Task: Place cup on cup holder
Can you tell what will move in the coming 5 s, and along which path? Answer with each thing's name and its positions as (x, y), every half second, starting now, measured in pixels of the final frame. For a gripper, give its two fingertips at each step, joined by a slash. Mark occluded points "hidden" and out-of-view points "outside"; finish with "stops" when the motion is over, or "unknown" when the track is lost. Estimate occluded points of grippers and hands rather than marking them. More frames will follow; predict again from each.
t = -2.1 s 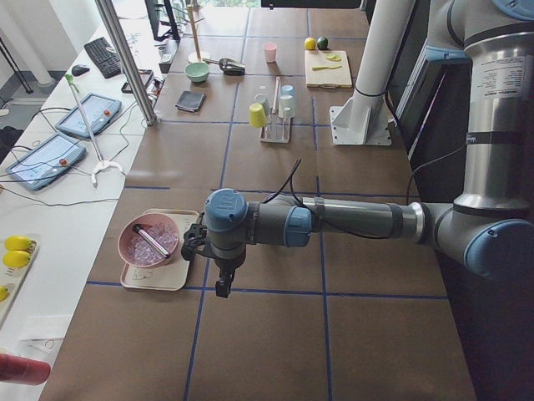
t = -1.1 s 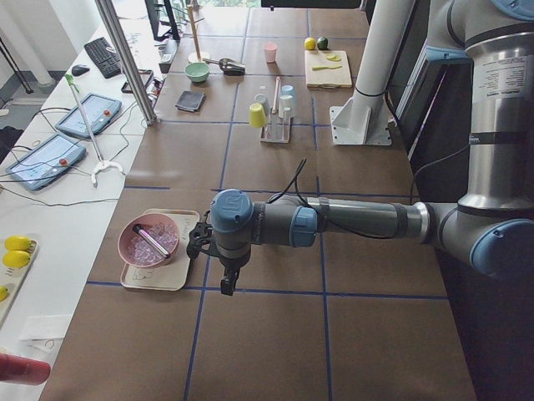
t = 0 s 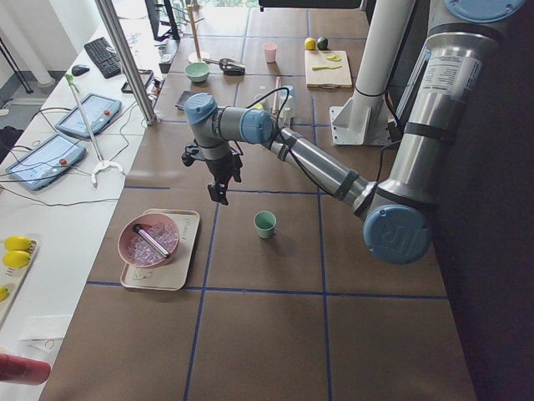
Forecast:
robot's left gripper: (226, 206)/(238, 185) (242, 206)/(253, 188) (251, 207)/(261, 190) (245, 208)/(255, 191) (239, 223)/(252, 207) (239, 234)/(252, 217) (242, 237)/(254, 219) (249, 238)/(258, 219) (253, 236)/(261, 217) (255, 238)/(262, 219) (260, 240)/(266, 221)
robot's right gripper: (263, 13)/(264, 7) (259, 19)/(260, 13) (249, 20)/(251, 14) (248, 33)/(250, 27) (254, 45)/(255, 38) (257, 51)/(258, 44) (262, 54)/(263, 47) (265, 56)/(266, 49) (266, 57)/(267, 50) (268, 60)/(269, 53) (270, 60)/(271, 53)

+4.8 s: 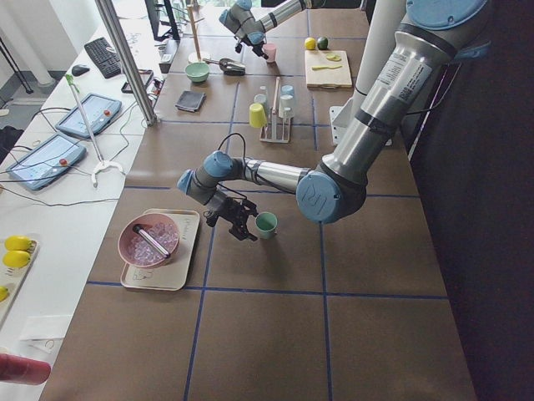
green cup: (266, 225) (268, 225) (269, 224) (270, 223) (265, 212) (255, 196) (245, 177) (235, 152) hidden hidden hidden
pink cup: (270, 53) (270, 52) (268, 48) (265, 44) (259, 38) (251, 32) (245, 29) (243, 31) (238, 31) (232, 30) (228, 27)
robot's left gripper: (258, 240)/(264, 221) (264, 240)/(269, 221) (266, 240)/(271, 221) (269, 238)/(273, 220) (272, 227)/(274, 214) (262, 208)/(265, 194) (240, 189)/(247, 175) (224, 157)/(235, 145) (225, 131)/(238, 122) (242, 102)/(257, 95) (270, 80)/(285, 75)
robot's right gripper: (269, 60)/(270, 53) (272, 61)/(272, 54) (274, 62)/(274, 56) (270, 56)/(271, 51) (262, 47)/(261, 42) (253, 43)/(252, 39) (246, 39)/(242, 36) (248, 39)/(241, 39) (244, 42)/(234, 42) (239, 39)/(228, 39) (233, 37)/(222, 35)

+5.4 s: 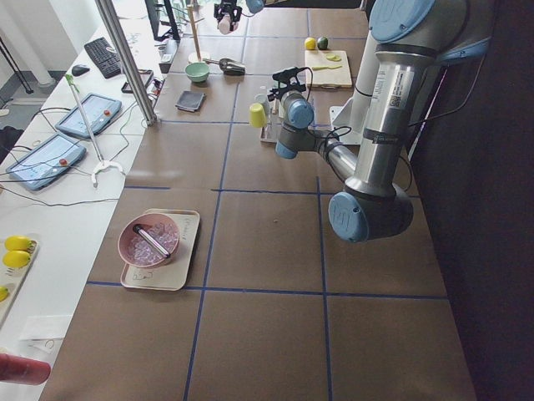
green cup: hidden (279, 86) (280, 88) (282, 90) (283, 91) (285, 94) (286, 98) (287, 102) (288, 106) hidden hidden
pink cup: (226, 24) (232, 33) (238, 42) (244, 52) (250, 61) (255, 71) (260, 82) (263, 84) (266, 86) stops
robot's left gripper: (274, 87)/(289, 82) (271, 90)/(287, 87) (271, 88)/(287, 85) (278, 93)/(293, 89) (278, 94)/(293, 90) (277, 98)/(292, 94) (279, 100)/(293, 96) (278, 102)/(293, 98) (275, 104)/(295, 98) (267, 92)/(287, 86) (248, 87)/(268, 79)
robot's right gripper: (231, 34)/(220, 32) (236, 41)/(225, 39) (245, 57)/(233, 56) (251, 58)/(238, 57) (256, 65)/(242, 61) (256, 79)/(242, 74) (266, 89)/(252, 85) (272, 91)/(258, 88) (274, 90)/(260, 87) (277, 89)/(258, 85) (269, 83)/(251, 79)

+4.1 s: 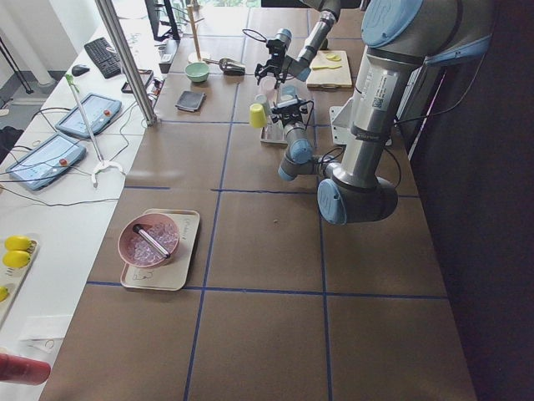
green cup: (288, 107) hidden hidden hidden hidden (287, 118) stops
robot's left gripper: (275, 102)/(295, 96) (262, 89)/(283, 83) (242, 89)/(263, 80) (228, 112)/(246, 100) (224, 145)/(239, 131) (234, 182)/(250, 167) (229, 224)/(243, 205) (237, 248)/(243, 222) (249, 269)/(249, 240) (250, 295)/(248, 264) (249, 299)/(247, 268)
robot's right gripper: (275, 90)/(260, 87) (276, 88)/(258, 84) (266, 81)/(247, 77) (252, 75)/(234, 70) (244, 77)/(228, 71) (239, 73)/(227, 66) (240, 68)/(231, 60) (244, 60)/(236, 52) (247, 43)/(241, 37) (254, 24)/(252, 17) (262, 11)/(262, 4)

